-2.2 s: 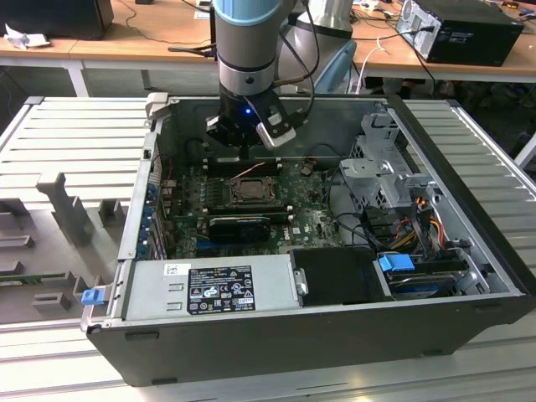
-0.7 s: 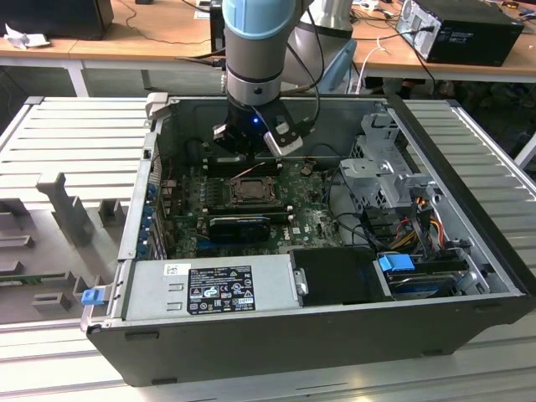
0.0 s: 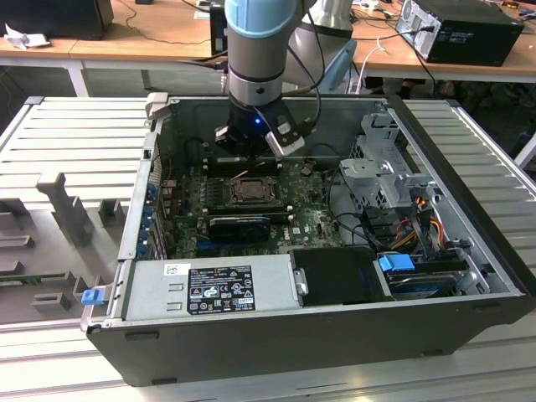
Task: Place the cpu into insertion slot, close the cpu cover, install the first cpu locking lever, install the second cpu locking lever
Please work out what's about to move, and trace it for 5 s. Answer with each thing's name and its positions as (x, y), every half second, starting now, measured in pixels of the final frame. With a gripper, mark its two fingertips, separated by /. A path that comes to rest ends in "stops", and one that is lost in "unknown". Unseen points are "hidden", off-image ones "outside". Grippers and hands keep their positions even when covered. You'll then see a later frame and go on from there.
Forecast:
gripper: (251, 167)/(251, 167) (253, 166)/(253, 166) (255, 166)/(254, 166) (257, 167)/(257, 167) (258, 170)/(257, 170) (258, 173)/(258, 173) (258, 176)/(258, 176) (259, 178)/(258, 178) (259, 177)/(258, 177) (259, 172)/(259, 173) (259, 173)/(259, 173)

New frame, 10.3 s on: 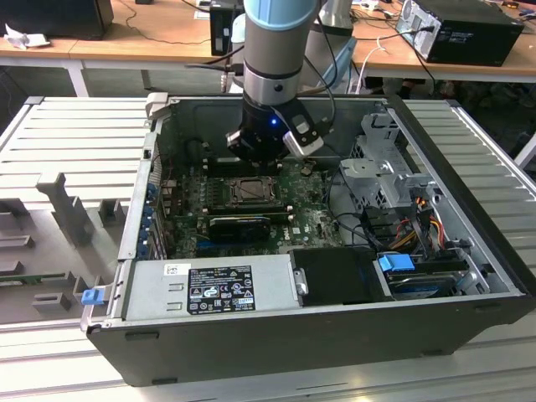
gripper: (261, 174)/(261, 174) (262, 175)/(261, 175) (262, 176)/(261, 176) (262, 173)/(262, 173) (263, 176)/(262, 176) (263, 178)/(263, 178) (264, 184)/(263, 184) (261, 188)/(261, 188) stops

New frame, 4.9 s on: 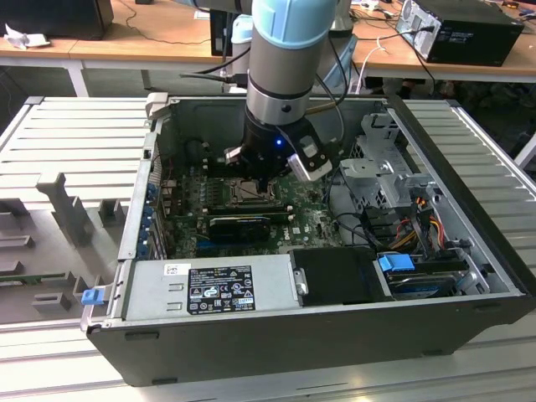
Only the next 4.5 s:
gripper: (261, 190)/(261, 190) (261, 189)/(260, 189) (256, 192)/(255, 192) (248, 196)/(248, 196) (245, 201)/(244, 201) (234, 201)/(234, 201) (231, 202)/(231, 202) stops

